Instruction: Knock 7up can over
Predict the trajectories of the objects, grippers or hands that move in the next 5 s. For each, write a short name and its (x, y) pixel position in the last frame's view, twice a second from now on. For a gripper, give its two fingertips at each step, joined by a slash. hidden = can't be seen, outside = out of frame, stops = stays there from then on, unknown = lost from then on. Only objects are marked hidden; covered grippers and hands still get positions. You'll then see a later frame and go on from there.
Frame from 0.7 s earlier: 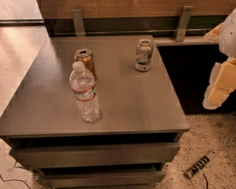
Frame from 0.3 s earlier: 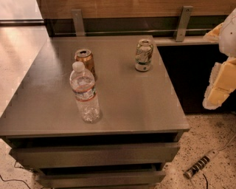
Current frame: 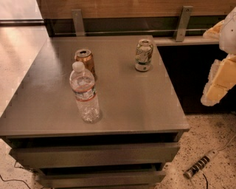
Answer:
robot gripper with yellow fingers: (206, 103)/(204, 35) (198, 88)/(209, 31) (188, 78)/(203, 30) (176, 71)/(193, 29) (164, 64)/(183, 29) (160, 61)/(180, 29) (156, 59)/(176, 30) (150, 61)/(170, 35) (144, 64)/(163, 40) (140, 64)/(155, 44) (140, 57)/(145, 48)

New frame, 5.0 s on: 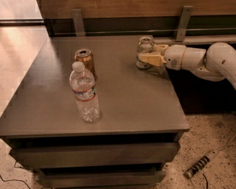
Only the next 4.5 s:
white and green 7up can: (145, 53) (143, 54) (142, 52) (142, 47) (144, 45) (145, 45) (143, 49) (141, 55) (140, 60) (139, 62)
robot gripper with yellow fingers: (140, 57)/(145, 48) (138, 57)/(143, 49) (137, 56)/(141, 47) (137, 53)/(140, 43) (139, 51)/(141, 41) (140, 52)/(142, 42) (139, 57)/(140, 47) (138, 62)/(139, 52) (136, 67)/(138, 56) (135, 70)/(137, 59)

